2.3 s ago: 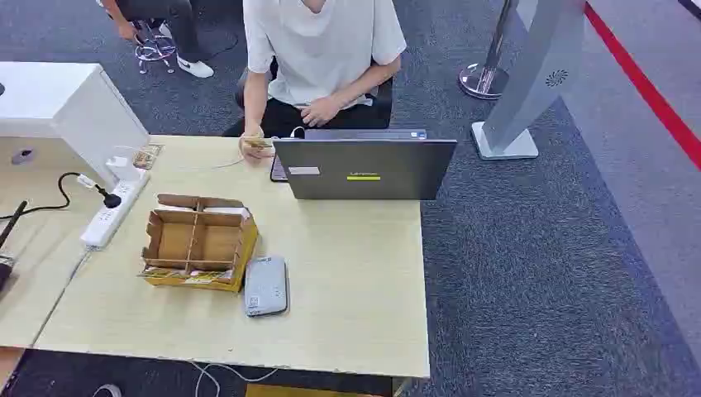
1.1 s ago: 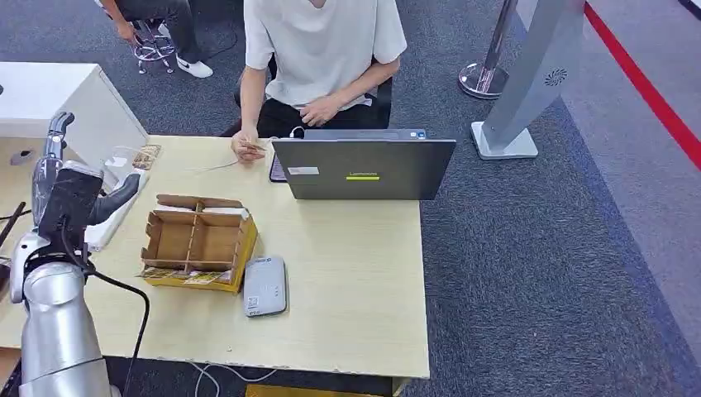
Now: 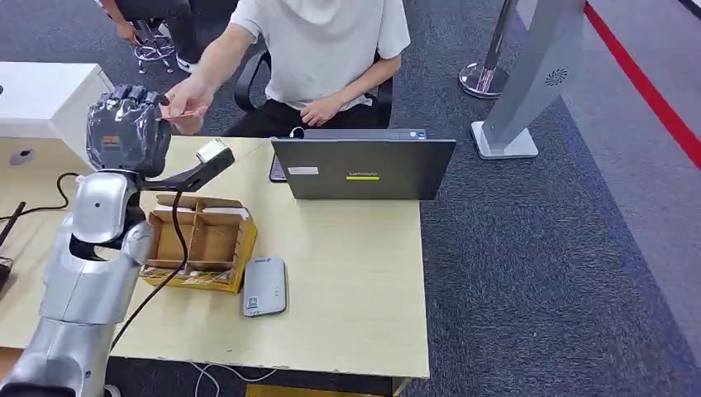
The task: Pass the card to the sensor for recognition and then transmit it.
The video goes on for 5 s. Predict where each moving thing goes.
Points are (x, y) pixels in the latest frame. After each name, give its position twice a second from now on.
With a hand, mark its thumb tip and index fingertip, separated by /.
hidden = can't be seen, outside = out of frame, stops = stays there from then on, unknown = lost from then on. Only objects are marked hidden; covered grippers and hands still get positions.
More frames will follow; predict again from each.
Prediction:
yellow printed card: (175, 117) (212, 166) (250, 215) (276, 258) (262, 274) (254, 275) (242, 229) (241, 210) (240, 190) (239, 171) (237, 173)
robot hand: (164, 120)/(164, 101) (201, 170)/(203, 154) (237, 221)/(241, 207) (264, 264)/(270, 253) (255, 280)/(259, 265) (248, 281)/(253, 265) (241, 235)/(244, 219) (231, 210)/(229, 176) (221, 186)/(214, 132) (211, 161)/(199, 89) (214, 204)/(209, 135)
human hand on the left: (176, 112)/(170, 120) (222, 110)/(218, 118) (267, 109)/(267, 116) (303, 108)/(306, 115) (302, 108)/(307, 115) (302, 107)/(308, 114) (303, 104)/(308, 112) (296, 106)/(299, 115) (288, 107)/(290, 118) (280, 109)/(280, 121) (285, 114)/(283, 125)
human hand on the right: (302, 110)/(302, 120) (303, 108)/(302, 118) (304, 106)/(301, 117) (304, 104)/(300, 116) (304, 104)/(301, 115) (303, 104)/(302, 114) (306, 101)/(303, 113) (287, 118)/(284, 130) (268, 135)/(265, 148) (250, 151)/(245, 166) (269, 140)/(264, 153)

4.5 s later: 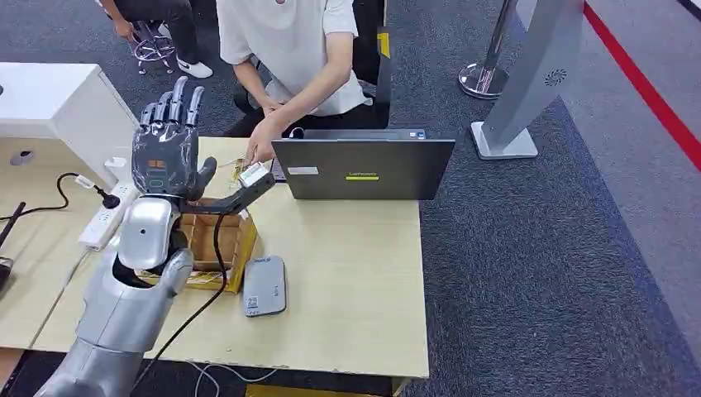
yellow printed card: (205, 279) (205, 279) (205, 279) (205, 279) (210, 277) (210, 277) (209, 277) (214, 276) (230, 249) (221, 192) (180, 148)
robot hand: (211, 161)/(199, 89) (214, 204)/(209, 135) (217, 246)/(218, 181) (220, 288)/(228, 227) (213, 291)/(219, 230) (207, 293)/(211, 232) (205, 289)/(207, 233) (207, 281)/(212, 263) (223, 254)/(224, 243) (210, 200)/(212, 189) (171, 156)/(173, 144)
human hand on the left: (280, 109)/(280, 121) (285, 114)/(283, 125) (289, 120)/(285, 130) (294, 125)/(288, 135) (289, 125)/(284, 135) (296, 113)/(299, 122) (299, 110)/(302, 118) (298, 101)/(301, 111) (298, 97)/(302, 106) (296, 115)/(294, 124) (294, 128)/(288, 138)
human hand on the right: (250, 151)/(245, 166) (269, 140)/(264, 153) (288, 129)/(283, 141) (307, 118)/(302, 128) (306, 116)/(304, 126) (304, 110)/(304, 120) (304, 108)/(303, 118) (304, 100)/(302, 110) (303, 95)/(303, 105) (266, 80)/(256, 102) (227, 118)/(194, 138)

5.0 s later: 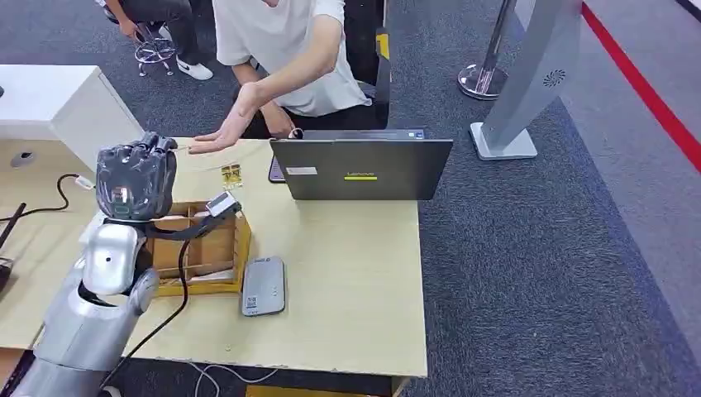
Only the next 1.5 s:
yellow printed card: (180, 148) (157, 160) hidden hidden
robot hand: (171, 156)/(173, 144) (147, 168)/(148, 155) (108, 211)/(90, 170) (77, 246)/(44, 183)
human hand on the right: (227, 118)/(194, 138) (164, 155)/(159, 161) (172, 180)/(171, 196) (179, 200)/(181, 224)

